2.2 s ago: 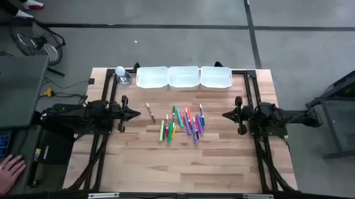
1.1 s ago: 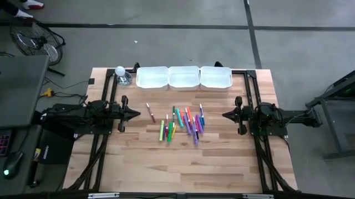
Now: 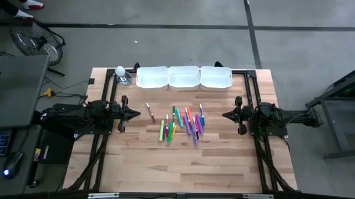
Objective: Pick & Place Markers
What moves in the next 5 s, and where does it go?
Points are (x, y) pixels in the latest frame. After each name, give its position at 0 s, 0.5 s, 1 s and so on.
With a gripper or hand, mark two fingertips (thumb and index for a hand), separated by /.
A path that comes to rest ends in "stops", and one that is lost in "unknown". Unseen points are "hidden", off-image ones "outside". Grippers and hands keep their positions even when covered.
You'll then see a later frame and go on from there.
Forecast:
robot's right gripper: (222, 116)/(222, 116) (222, 116)/(222, 116) (222, 116)/(222, 116) (222, 116)/(222, 116) (222, 116)/(222, 116) (222, 115)/(222, 115) (222, 113)/(222, 113) (217, 103)/(217, 103) (205, 97)/(205, 97) (199, 104)/(199, 104) (198, 109)/(205, 107)

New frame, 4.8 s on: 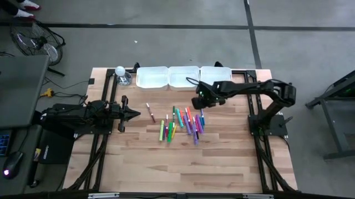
blue and white marker: (202, 114) (202, 114) (202, 114) (202, 114) (202, 114) (203, 114) (203, 115) (204, 115) (205, 115) (205, 114) (208, 101)
robot's right gripper: (199, 107)/(203, 107) (198, 110)/(205, 109) (199, 109)/(206, 106) (199, 112)/(207, 109) (199, 115)/(206, 112) (198, 115)/(204, 113) (200, 115)/(202, 114) (201, 115)/(201, 115) (201, 114)/(202, 114) (201, 113)/(202, 112) (203, 101)/(203, 101)

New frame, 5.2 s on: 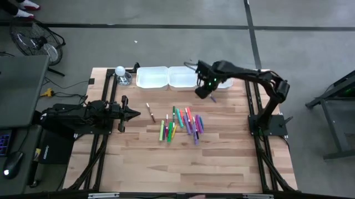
blue and white marker: (209, 95) (218, 80) (218, 79) (216, 81) (215, 85) (215, 86) hidden hidden hidden hidden hidden
hand on the left: (200, 198)/(205, 196) (213, 193)/(221, 180) (211, 189)/(219, 176) (206, 185)/(214, 174) (206, 186)/(214, 175) (209, 191)/(216, 179) (211, 197)/(218, 183) outside outside outside outside
robot's right gripper: (205, 92)/(206, 91) (214, 77)/(215, 76) (213, 79)/(213, 78) (210, 83)/(210, 82) (209, 83)/(210, 80) (210, 81)/(213, 77) (209, 87)/(214, 83) (205, 99)/(211, 96) (206, 114)/(210, 110) (202, 121)/(207, 118) (200, 120)/(206, 117)

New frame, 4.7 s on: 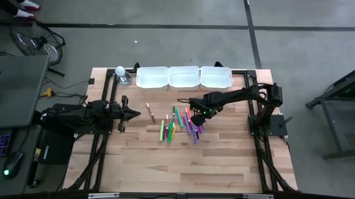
robot's right gripper: (201, 121)/(206, 117) (200, 122)/(206, 118) (200, 124)/(206, 120) (201, 127)/(206, 125) (204, 126)/(206, 125) (204, 125)/(205, 124) (204, 124)/(204, 123) (203, 120)/(203, 120) (196, 105)/(196, 104) (187, 90)/(187, 89) (184, 80)/(184, 78)

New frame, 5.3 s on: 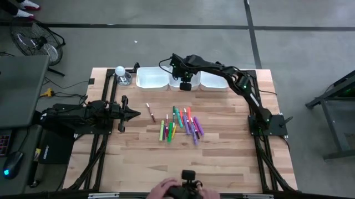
robot's right gripper: (184, 80)/(184, 78) (185, 81)/(185, 80) (186, 84)/(186, 81) (187, 84)/(188, 80) (187, 93)/(191, 87) (190, 101)/(194, 95) (190, 108)/(194, 102) (193, 116)/(198, 111) (199, 128)/(204, 124) (200, 132)/(205, 128) (200, 133)/(206, 129)

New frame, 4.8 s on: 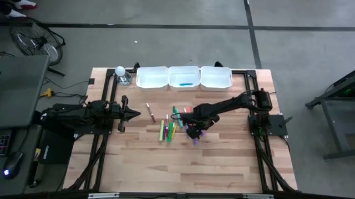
thick purple marker: (200, 125) (201, 125) (202, 124) (204, 124) (204, 124) (204, 123) (203, 120) (201, 115) (193, 104) (182, 97) (174, 92)
robot's left gripper: (141, 114)/(141, 114) (141, 114)/(141, 114) (141, 115)/(141, 115) (141, 115)/(141, 115) (141, 115)/(141, 115) (141, 115)/(141, 115) (141, 115)/(141, 115) (141, 115)/(141, 115) (141, 115)/(141, 115) (139, 105)/(139, 105) (137, 98)/(138, 99)
robot's right gripper: (200, 133)/(206, 128) (202, 132)/(208, 128) (202, 130)/(207, 125) (201, 124)/(207, 120) (202, 123)/(206, 120) (203, 121)/(205, 120) (203, 121)/(205, 120) (200, 115)/(201, 114) (189, 102)/(190, 100) (178, 96)/(179, 95) (172, 93)/(172, 91)

